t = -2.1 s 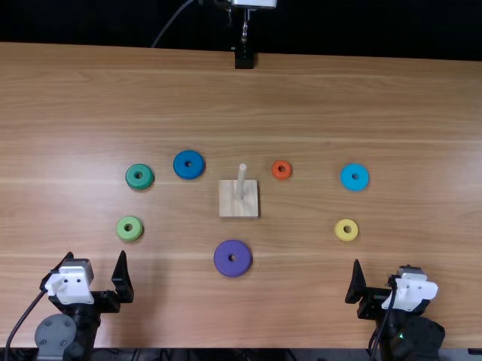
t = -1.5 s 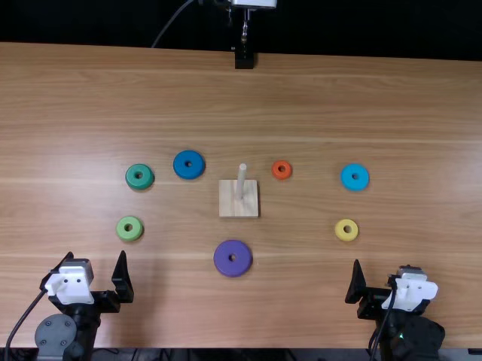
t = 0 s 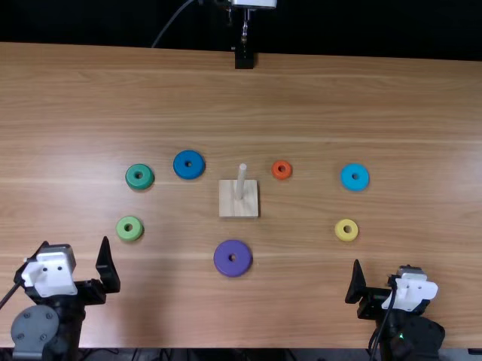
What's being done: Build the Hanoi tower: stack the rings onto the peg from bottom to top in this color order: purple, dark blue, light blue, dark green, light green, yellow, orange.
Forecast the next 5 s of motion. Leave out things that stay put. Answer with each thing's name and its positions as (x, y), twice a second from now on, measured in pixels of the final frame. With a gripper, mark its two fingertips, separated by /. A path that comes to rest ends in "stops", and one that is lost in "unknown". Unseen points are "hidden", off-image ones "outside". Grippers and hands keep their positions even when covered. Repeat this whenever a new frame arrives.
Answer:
robot's left gripper: (52, 241)/(107, 237) (82, 220)/(136, 227) (105, 236)/(158, 246) (151, 243)/(194, 267) (200, 221)/(238, 250) (210, 226)/(246, 256) (208, 234)/(242, 262) (212, 241)/(246, 271) (211, 248)/(243, 278) (213, 249)/(245, 279) (223, 251)/(250, 276)

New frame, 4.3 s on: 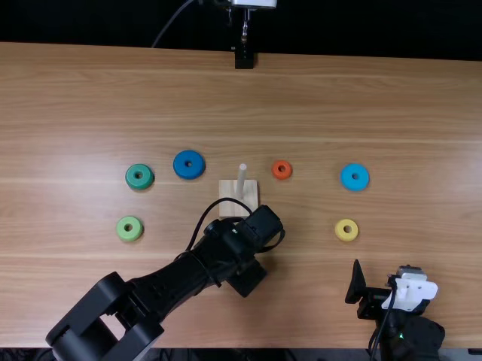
purple ring: hidden hidden hidden hidden hidden (225, 190) hidden hidden hidden hidden (236, 178)
robot's left gripper: (213, 249)/(245, 279) (222, 251)/(249, 276) (208, 261)/(239, 283) (195, 235)/(233, 255) (182, 212)/(225, 229) (198, 184)/(241, 200) (208, 169)/(251, 184) (215, 166)/(256, 180) (220, 163)/(260, 177) (218, 163)/(257, 176) (214, 165)/(256, 179)

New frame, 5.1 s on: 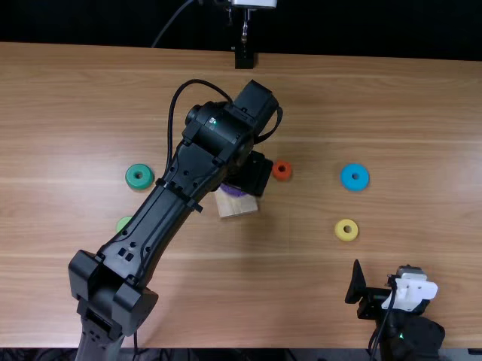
purple ring: (236, 178) (235, 193) stops
robot's left gripper: (211, 169)/(254, 183) (210, 164)/(257, 180) (194, 132)/(245, 143) (153, 127)/(204, 130) (149, 164)/(197, 167) (157, 162)/(201, 170) (163, 161)/(205, 168) (164, 166)/(205, 174) (166, 159)/(207, 167) (166, 164)/(207, 172) (171, 165)/(201, 171)

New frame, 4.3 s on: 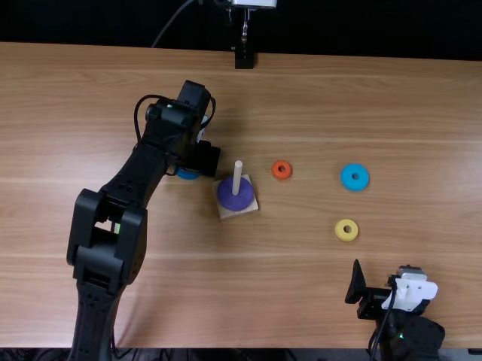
dark blue ring: (189, 165) (187, 163) (185, 160) (183, 156) (185, 147) hidden hidden hidden hidden hidden hidden
robot's left gripper: (166, 162)/(207, 169) (170, 165)/(203, 171) (171, 166)/(201, 171) (164, 157)/(197, 163) (170, 146)/(205, 154) (181, 145)/(219, 153) (206, 156)/(243, 165) (215, 161)/(252, 171) stops

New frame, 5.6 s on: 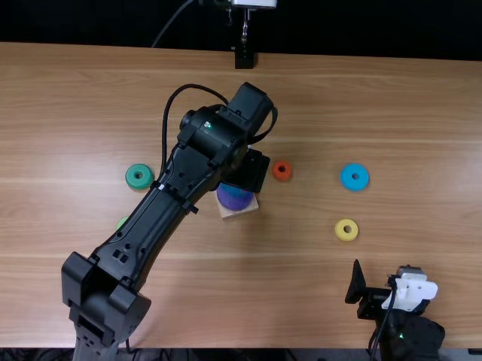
dark blue ring: (236, 180) (236, 190) stops
robot's left gripper: (214, 167)/(254, 179) (214, 168)/(259, 181) (198, 143)/(247, 152) (146, 115)/(200, 117) (95, 160)/(148, 158) (69, 223)/(119, 218) (81, 252)/(126, 247) (78, 247)/(125, 244) (75, 249)/(126, 252) stops

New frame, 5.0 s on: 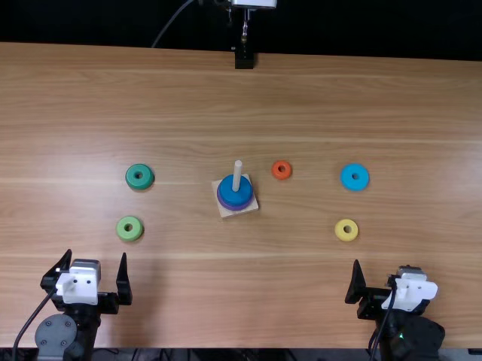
robot's right gripper: (356, 261)/(404, 265) (356, 261)/(405, 265) (386, 234)/(443, 242) (410, 186)/(472, 196) (360, 164)/(409, 168) (342, 163)/(386, 173) (336, 164)/(378, 173) (333, 168)/(373, 177) (332, 167)/(372, 175) (333, 172)/(373, 181) (335, 170)/(374, 179)

